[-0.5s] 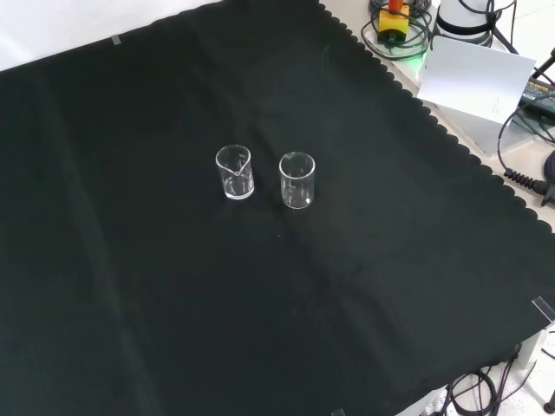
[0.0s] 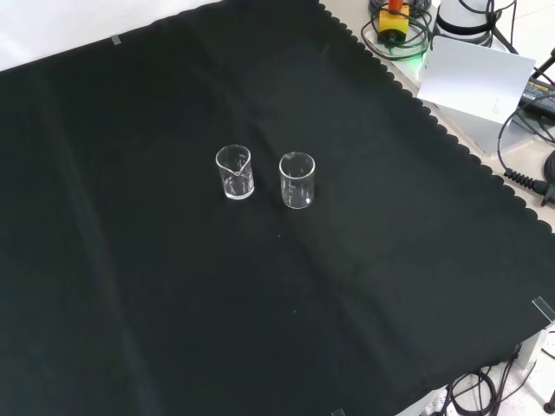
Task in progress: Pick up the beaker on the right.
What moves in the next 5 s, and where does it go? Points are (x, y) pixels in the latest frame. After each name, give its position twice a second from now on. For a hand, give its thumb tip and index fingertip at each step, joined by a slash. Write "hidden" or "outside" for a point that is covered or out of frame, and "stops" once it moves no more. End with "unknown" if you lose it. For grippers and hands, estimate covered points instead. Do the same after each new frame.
five-fingered robot hand: outside outside outside outside (251, 50)/(187, 35) (245, 64)/(179, 48) (249, 88)/(184, 79) (253, 112)/(189, 111) (257, 136)/(194, 143) (252, 151)/(192, 158) (254, 161)/(195, 170)

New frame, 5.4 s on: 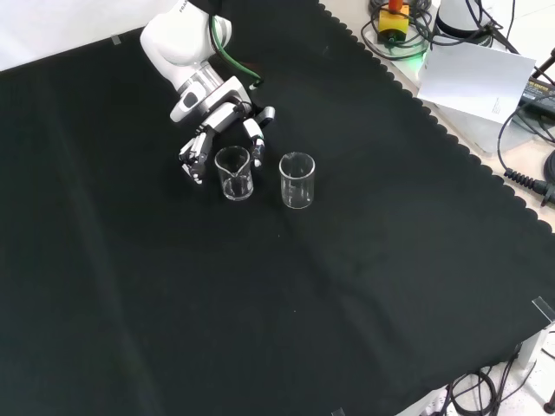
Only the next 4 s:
clear glass beaker: (234, 173) (234, 173) (234, 173) (234, 173) (234, 173) (234, 172) (236, 170) (225, 144) (230, 120)
five-fingered robot hand: (257, 166)/(199, 174) (258, 167)/(200, 175) (264, 167)/(206, 174) (259, 171)/(201, 173) (257, 173)/(203, 176) (256, 177)/(208, 178) (258, 179)/(214, 177) (248, 154)/(200, 150) (253, 130)/(205, 127)

